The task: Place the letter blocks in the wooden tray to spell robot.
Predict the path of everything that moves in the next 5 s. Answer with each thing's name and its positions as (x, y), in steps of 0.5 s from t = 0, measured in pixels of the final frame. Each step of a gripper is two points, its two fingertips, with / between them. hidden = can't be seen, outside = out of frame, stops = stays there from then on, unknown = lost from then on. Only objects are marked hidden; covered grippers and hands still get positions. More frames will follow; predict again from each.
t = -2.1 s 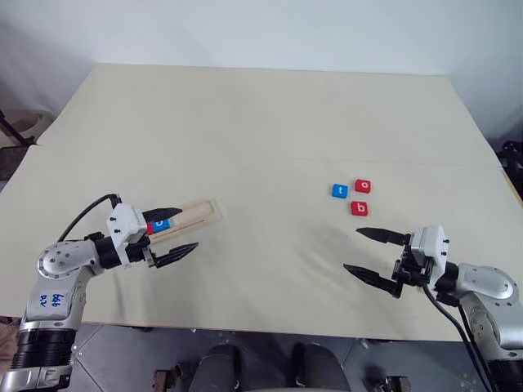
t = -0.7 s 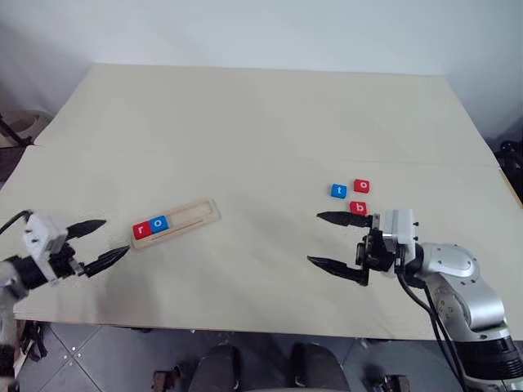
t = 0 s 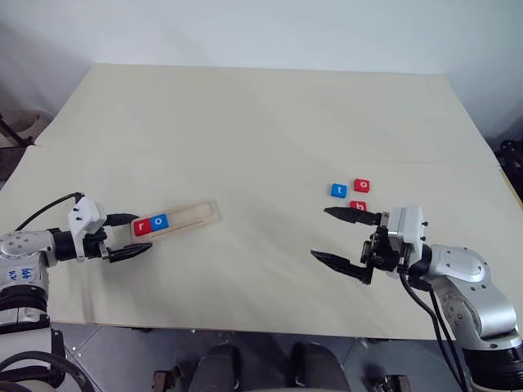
wooden tray: (177, 223) (198, 225) (242, 232) (284, 236) stops
red letter r block: (142, 227) (164, 230) (209, 230) (253, 229) stops
blue letter o block: (159, 222) (181, 225) (226, 229) (270, 231) stops
red letter b block: (358, 208) (363, 209) (363, 209) (363, 209) (363, 209) (362, 209) (358, 207) (358, 207) (358, 207) (358, 209) (367, 225)
left gripper: (139, 216)/(153, 244) (162, 220)/(172, 247) (208, 219)/(213, 248) (253, 216)/(253, 246) (225, 216)/(228, 249) (199, 215)/(206, 252) (209, 214)/(218, 252) (213, 212)/(222, 249) (215, 210)/(224, 248) stops
right gripper: (324, 210)/(311, 251) (326, 212)/(313, 252) (357, 234)/(339, 269) (392, 258)/(368, 288) (410, 249)/(381, 274) (423, 231)/(390, 250) (399, 195)/(367, 208) (380, 196)/(348, 205) (370, 199)/(341, 204) (368, 210)/(346, 210) (377, 225)/(357, 223)

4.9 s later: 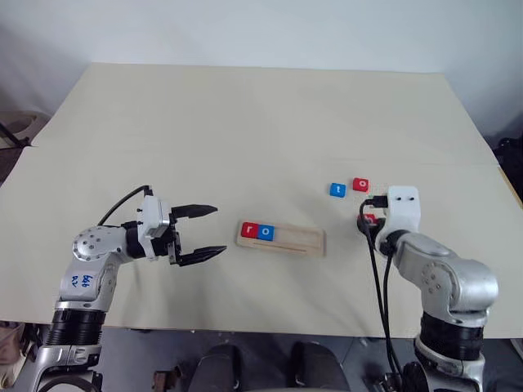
red letter b block: (367, 220) (368, 241) (368, 241) (349, 235) (330, 229) (294, 224) (284, 231) stops
left gripper: (218, 209)/(227, 247) (220, 211)/(228, 248) (218, 214)/(226, 252) (222, 216)/(229, 255) (226, 218)/(231, 258) (225, 218)/(231, 258) (223, 217)/(230, 256) (222, 215)/(231, 255) (222, 214)/(231, 254) (222, 214)/(231, 253) (224, 211)/(233, 249)
right gripper: (377, 221)/(360, 220) (380, 242)/(349, 238) (376, 230)/(360, 256) (353, 225)/(343, 248) (331, 220)/(326, 239) (292, 215)/(289, 232) (283, 220)/(278, 240) (284, 223)/(279, 245) (289, 237)/(287, 244) (292, 240)/(290, 245) (364, 217)/(350, 238)

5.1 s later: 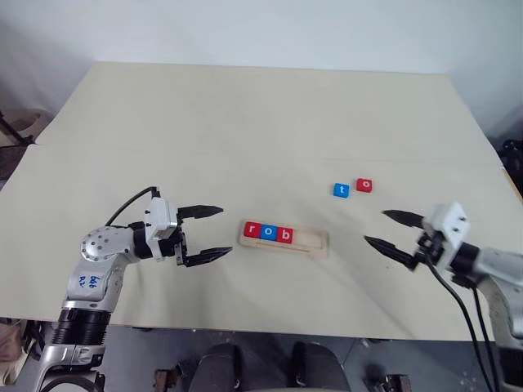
red letter o block: (361, 185) (361, 185) (361, 185) (361, 185) (361, 185) (361, 185) (351, 179) (347, 177) (350, 176) (357, 180) (373, 201)
right gripper: (382, 212)/(364, 237) (423, 227)/(394, 248) (392, 176)/(362, 190) (382, 183)/(349, 194) (380, 179)/(350, 191) (373, 183)/(343, 188) (366, 185)/(351, 185) (364, 181)/(345, 182) (362, 177)/(342, 176) (366, 180)/(348, 178) (381, 202)/(363, 198)

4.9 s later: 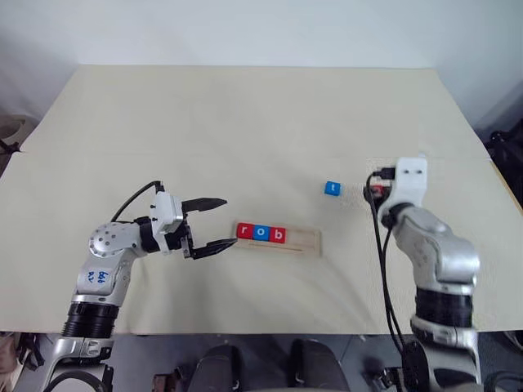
red letter o block: (375, 192) (363, 237) (360, 238) (360, 239) (354, 236) (312, 225) (301, 234) stops
left gripper: (227, 202)/(238, 239) (229, 204)/(238, 243) (230, 207)/(237, 247) (230, 212)/(237, 252) (232, 214)/(238, 255) (230, 216)/(237, 256) (229, 218)/(237, 257) (229, 216)/(237, 256) (229, 215)/(237, 254) (225, 205)/(234, 243) (228, 204)/(237, 243)
right gripper: (383, 193)/(365, 189) (373, 238)/(352, 234) (369, 229)/(350, 241) (362, 217)/(360, 250) (356, 225)/(355, 245) (313, 217)/(312, 236) (302, 225)/(300, 242) (300, 219)/(297, 252) (360, 209)/(344, 238) (415, 229)/(387, 254) (357, 187)/(329, 199)

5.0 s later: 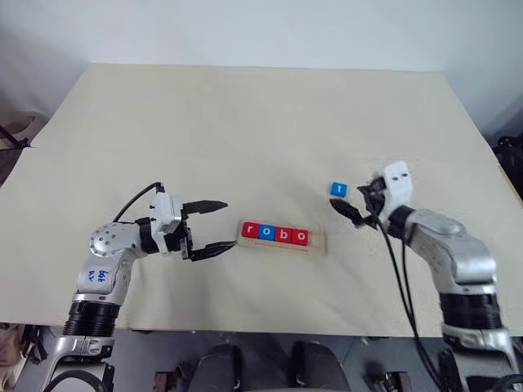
blue letter t block: (339, 189) (345, 199) (353, 212) (354, 230) (353, 237) (353, 237) (341, 236) (328, 235) (319, 236) (316, 238) (314, 239)
left gripper: (228, 204)/(237, 243) (227, 207)/(238, 244) (227, 207)/(237, 244) (228, 208)/(238, 245) (228, 208)/(238, 246) (228, 213)/(236, 253) stops
right gripper: (357, 187)/(329, 199) (360, 193)/(336, 201) (364, 209)/(345, 213) (367, 228)/(345, 234) (371, 230)/(346, 246) (360, 220)/(360, 253) (344, 223)/(344, 249) (327, 227)/(327, 245) (325, 223)/(323, 243) (331, 219)/(329, 242) (331, 227)/(330, 242)

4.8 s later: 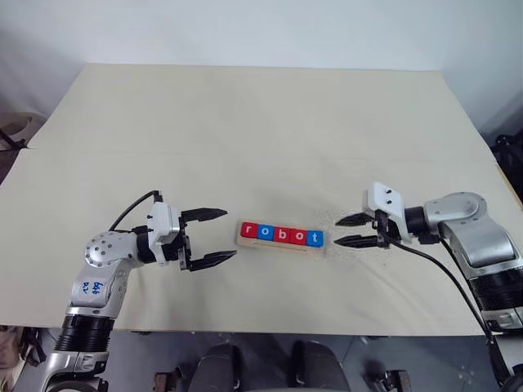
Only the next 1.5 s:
left gripper: (228, 212)/(237, 252) (228, 212)/(237, 252) (219, 215)/(227, 255) (202, 213)/(209, 251)
right gripper: (335, 224)/(333, 242) (326, 233)/(325, 241) (343, 237)/(343, 243) (355, 232)/(350, 266)

